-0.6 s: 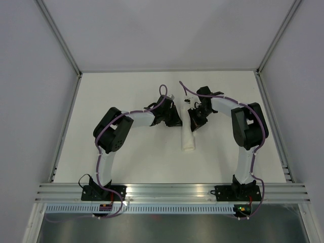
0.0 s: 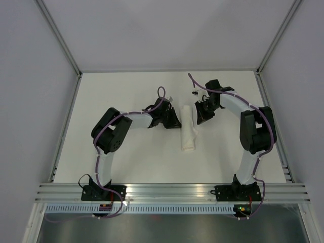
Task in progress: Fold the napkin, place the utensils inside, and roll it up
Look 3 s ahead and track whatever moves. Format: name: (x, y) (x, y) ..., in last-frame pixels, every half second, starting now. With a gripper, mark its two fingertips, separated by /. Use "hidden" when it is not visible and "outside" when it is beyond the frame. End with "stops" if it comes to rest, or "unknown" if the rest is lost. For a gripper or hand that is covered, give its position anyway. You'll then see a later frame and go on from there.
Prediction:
robot's left gripper: (181, 127)/(182, 127) (181, 131)/(181, 130) (184, 132)/(184, 132) (185, 131)/(185, 131) (181, 127)/(182, 127) (169, 114)/(172, 114) (148, 111)/(162, 113)
robot's right gripper: (198, 123)/(198, 123) (199, 132)/(199, 132) (192, 136)/(192, 136) (193, 135)/(193, 135) (201, 130)/(201, 130) (210, 114)/(216, 113) (225, 94)/(238, 92)

